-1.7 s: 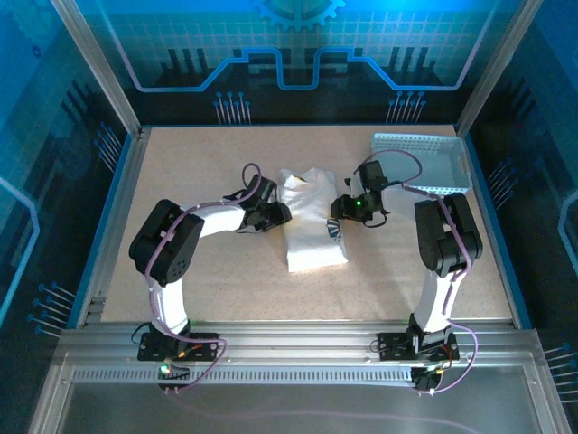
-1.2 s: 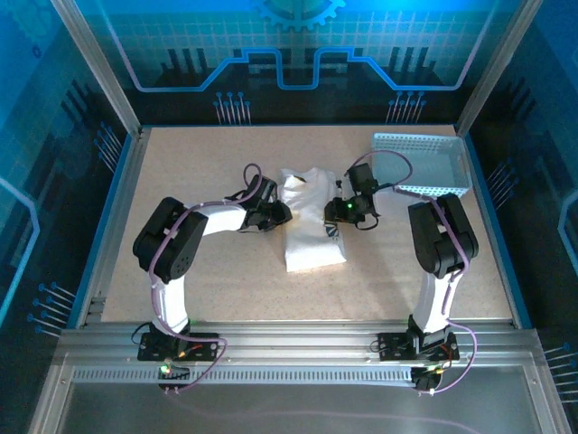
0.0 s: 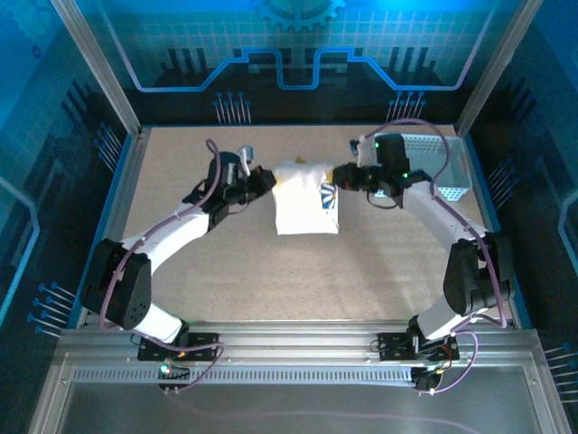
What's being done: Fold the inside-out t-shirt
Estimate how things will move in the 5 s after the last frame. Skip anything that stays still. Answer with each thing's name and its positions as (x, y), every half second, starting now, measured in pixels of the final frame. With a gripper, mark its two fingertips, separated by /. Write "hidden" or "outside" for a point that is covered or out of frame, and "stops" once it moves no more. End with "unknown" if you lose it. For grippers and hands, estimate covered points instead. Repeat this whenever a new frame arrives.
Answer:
white t-shirt: (306, 196) (302, 186) (299, 173) (298, 158) (301, 201) (314, 231) (320, 251) (321, 255) (321, 257) (322, 270) (323, 281)
robot's left gripper: (275, 178)/(275, 178) (273, 143)/(273, 143) (271, 180)/(271, 180) (277, 138)/(277, 138) (274, 191)/(275, 191) (288, 231)/(288, 231) (296, 261)/(298, 262) (276, 250)/(289, 255) (300, 239)/(310, 239) (301, 277)/(310, 279) (299, 276)/(314, 279)
robot's right gripper: (330, 177)/(331, 177) (325, 150)/(326, 150) (325, 185)/(325, 185) (326, 145)/(326, 145) (324, 186)/(324, 186) (338, 221)/(338, 221) (350, 256)/(353, 256) (355, 251)/(368, 252) (327, 231)/(339, 230) (336, 277)/(344, 276) (340, 270)/(354, 268)

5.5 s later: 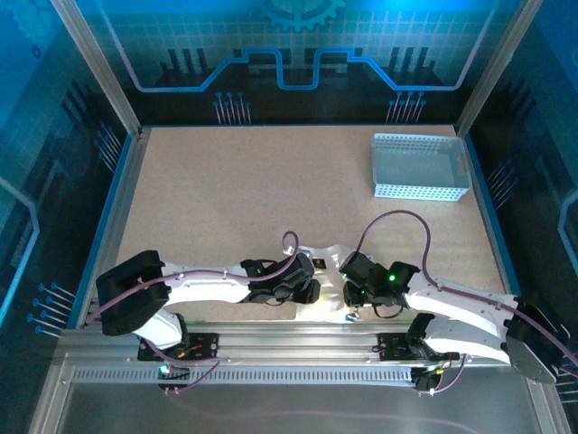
white t-shirt: (325, 284) (317, 276) (314, 274) (316, 273) (291, 250) (241, 209) (215, 192) (202, 187) (173, 170) stops
robot's left gripper: (300, 288)/(315, 291) (291, 280)/(307, 281) (292, 265)/(313, 270) (311, 279)/(334, 286) (285, 258)/(310, 263) (229, 209)/(255, 206) (204, 194)/(233, 185) (216, 213)/(238, 204) (173, 199)/(199, 189) (175, 203)/(207, 196) (192, 210)/(222, 211)
robot's right gripper: (351, 295)/(362, 294) (338, 287)/(348, 287) (346, 276)/(366, 276) (367, 271)/(390, 275) (362, 267)/(385, 271) (361, 263)/(386, 267) (363, 262)/(387, 266) (361, 263)/(386, 266) (361, 263)/(387, 266) (377, 218)/(411, 216) (375, 209)/(405, 205)

